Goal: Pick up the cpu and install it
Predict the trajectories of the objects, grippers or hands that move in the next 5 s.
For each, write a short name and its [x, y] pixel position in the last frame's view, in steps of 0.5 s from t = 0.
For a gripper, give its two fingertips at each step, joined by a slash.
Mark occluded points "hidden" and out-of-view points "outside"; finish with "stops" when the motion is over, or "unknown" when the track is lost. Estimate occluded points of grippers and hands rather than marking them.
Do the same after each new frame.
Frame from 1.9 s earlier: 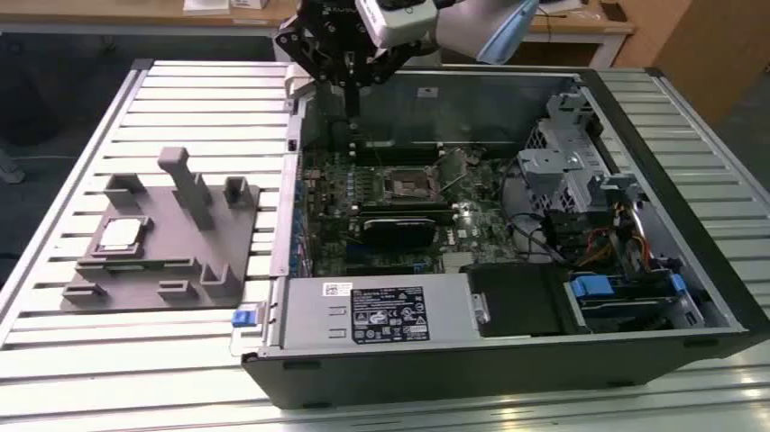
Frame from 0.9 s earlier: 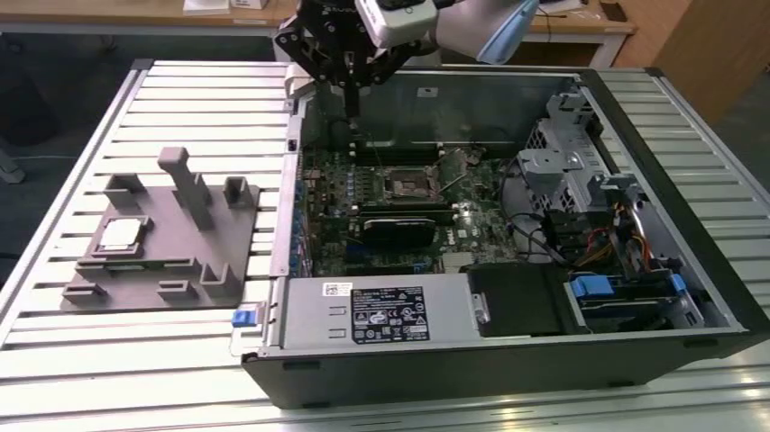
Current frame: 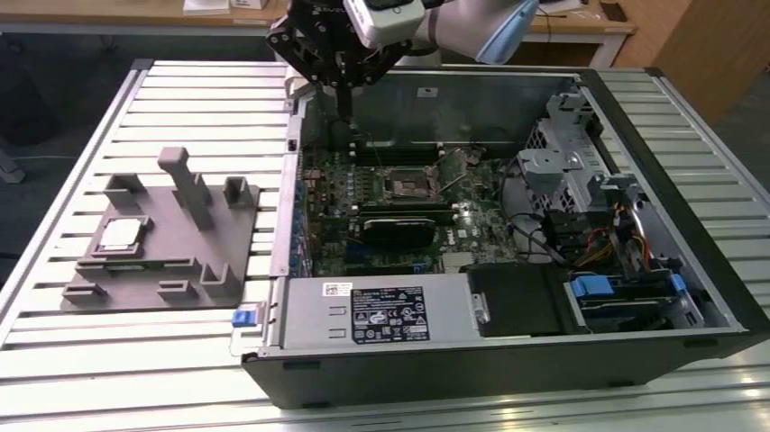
gripper: [347, 120]/[346, 120] [345, 120]/[345, 120] [344, 120]/[343, 120] [342, 120]/[342, 120] [339, 120]/[339, 120] [336, 121]/[336, 121] [334, 121]/[333, 121] [331, 121]/[330, 121] [328, 121]/[328, 121] stops

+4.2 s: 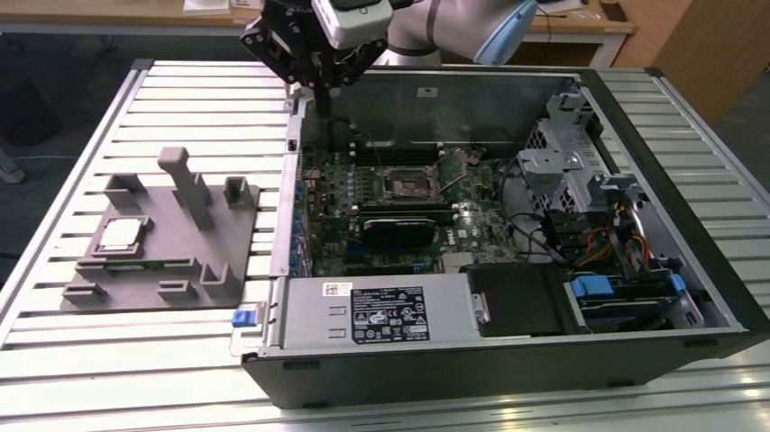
gripper: [327, 121]/[327, 121] [324, 121]/[324, 121] [321, 121]/[321, 121] [319, 121]/[318, 121] [315, 121]/[314, 121] [312, 121]/[311, 121] [308, 122]/[308, 122] [305, 122]/[304, 122] [301, 122]/[301, 122] [298, 122]/[297, 122] [293, 122]/[293, 122]

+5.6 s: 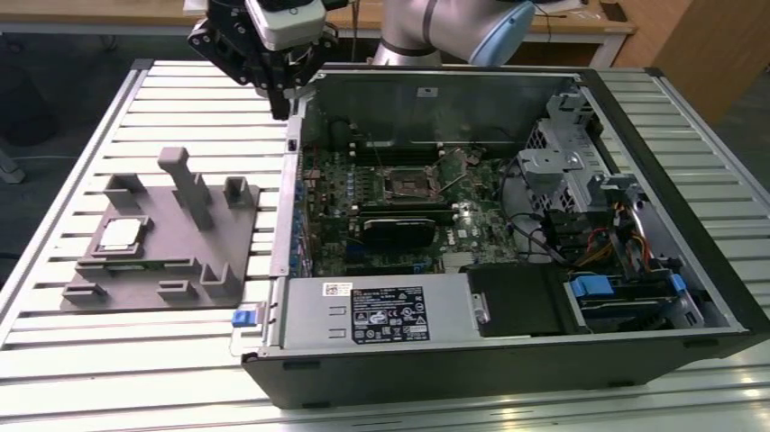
gripper: [284, 122]/[284, 122] [277, 122]/[277, 122] [270, 123]/[269, 123] [263, 123]/[263, 123] [257, 123]/[256, 123] [251, 124]/[250, 124] [246, 124]/[245, 124] [240, 124]/[240, 124] [235, 124]/[234, 124] [230, 124]/[229, 124] [225, 125]/[224, 125]

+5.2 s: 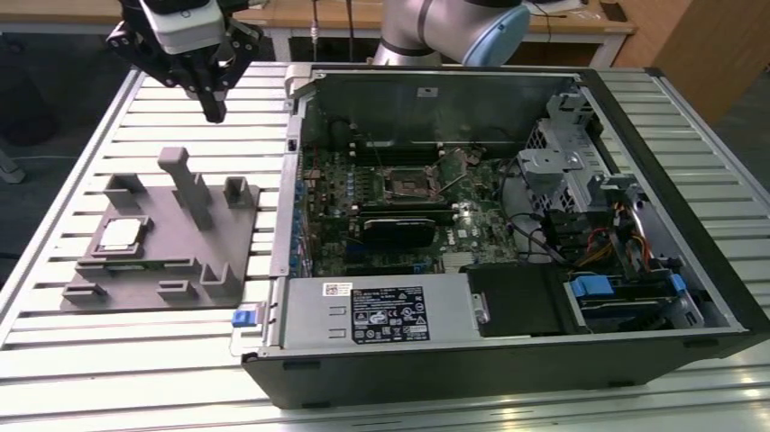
gripper: [223, 125]/[222, 125] [218, 125]/[218, 125] [213, 125]/[213, 125] [209, 126]/[208, 126] [204, 126]/[203, 126] [199, 126]/[199, 126] [195, 127]/[194, 126] [190, 127]/[189, 127] [185, 127]/[185, 127] [180, 127]/[180, 127] [175, 128]/[175, 128]

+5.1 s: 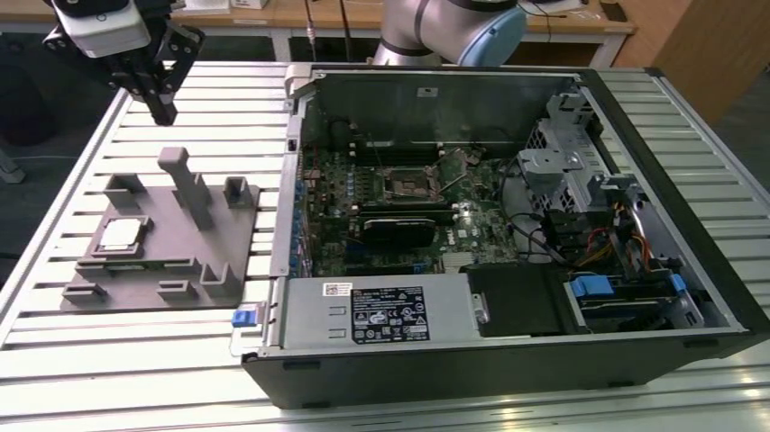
gripper: [174, 128]/[174, 128] [168, 128]/[168, 128] [160, 128]/[159, 128] [147, 129]/[146, 129] [133, 129]/[132, 129] [118, 130]/[118, 130] [102, 131]/[101, 131] [86, 131]/[86, 131] [72, 132]/[71, 132] [56, 133]/[56, 133] [48, 134]/[48, 134]

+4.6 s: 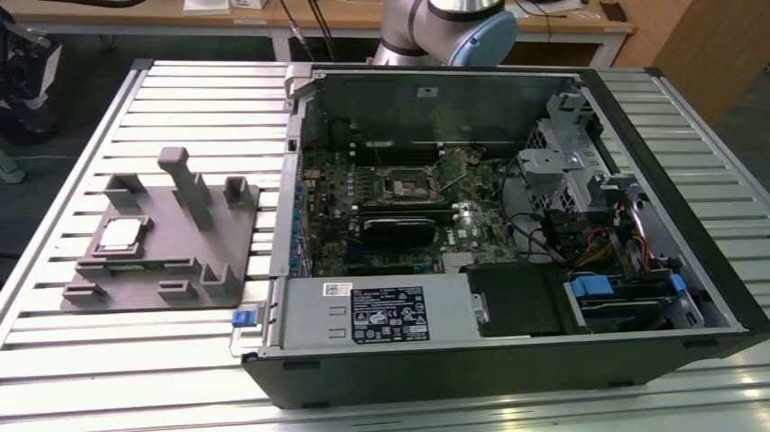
gripper: [54, 133]/[53, 133] [47, 134]/[47, 134] [47, 134]/[46, 134] [47, 135]/[46, 135] [48, 136]/[47, 136] [49, 138]/[49, 138] [51, 140]/[50, 140] [52, 141]/[51, 141] [54, 144]/[53, 144] [63, 151]/[50, 151] [74, 158]/[42, 157]

